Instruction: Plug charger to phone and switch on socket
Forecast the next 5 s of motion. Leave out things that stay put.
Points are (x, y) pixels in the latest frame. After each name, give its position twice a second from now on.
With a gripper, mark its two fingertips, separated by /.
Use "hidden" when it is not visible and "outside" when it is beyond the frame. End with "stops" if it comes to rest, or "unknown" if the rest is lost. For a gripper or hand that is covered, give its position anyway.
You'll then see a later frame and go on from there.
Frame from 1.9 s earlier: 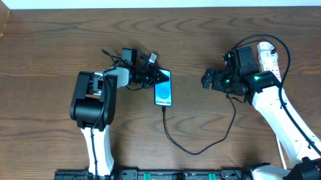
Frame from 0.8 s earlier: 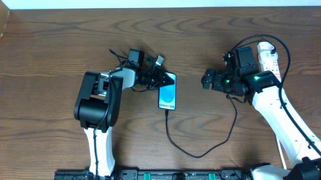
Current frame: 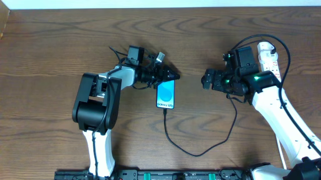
robot's left gripper: (171, 82)/(179, 77) (171, 82)/(180, 76) (170, 82)/(182, 76) (170, 82)/(183, 76) (169, 82)/(182, 75) (166, 82)/(180, 75) (165, 82)/(179, 75) (163, 82)/(177, 74) (161, 82)/(176, 74) (160, 83)/(175, 74) (158, 84)/(173, 76)

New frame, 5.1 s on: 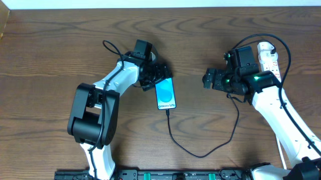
robot's left gripper: (155, 85)/(172, 76) (153, 86)/(170, 77) (146, 67)/(166, 66) (121, 67)/(147, 70) (120, 69)/(145, 71) stops
robot's right gripper: (204, 78)/(228, 83) (204, 78)/(228, 83) (204, 78)/(228, 83) (204, 78)/(228, 83) (203, 76)/(226, 81) (216, 59)/(237, 65) (276, 40)/(298, 52) (291, 51)/(315, 60) (270, 63)/(287, 71) (270, 54)/(287, 59) (265, 53)/(282, 57)

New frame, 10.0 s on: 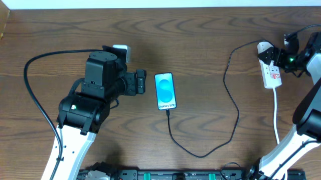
robot's left gripper: (120, 70)/(145, 73) (120, 70)/(145, 73) (120, 70)/(145, 73) (120, 70)/(145, 73) (120, 70)/(145, 73) (120, 70)/(145, 73) (120, 71)/(145, 74) (113, 82)/(139, 85) (110, 81)/(135, 84) (88, 92)/(114, 93) (92, 96)/(116, 96)
robot's right gripper: (260, 53)/(276, 59) (260, 55)/(276, 60) (265, 58)/(280, 67) (283, 47)/(306, 58) stops

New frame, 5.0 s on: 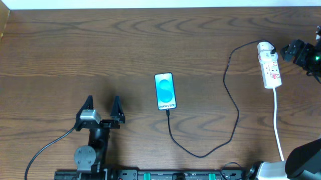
robot's right gripper: (283, 48)/(306, 59) (283, 48)/(306, 59) (283, 48)/(306, 59) (283, 48)/(306, 59) (283, 48)/(306, 59) (283, 48)/(306, 59) (282, 49)/(305, 60) (238, 50)/(263, 47) (235, 85)/(262, 81) (237, 101)/(264, 100) (240, 100)/(269, 98)

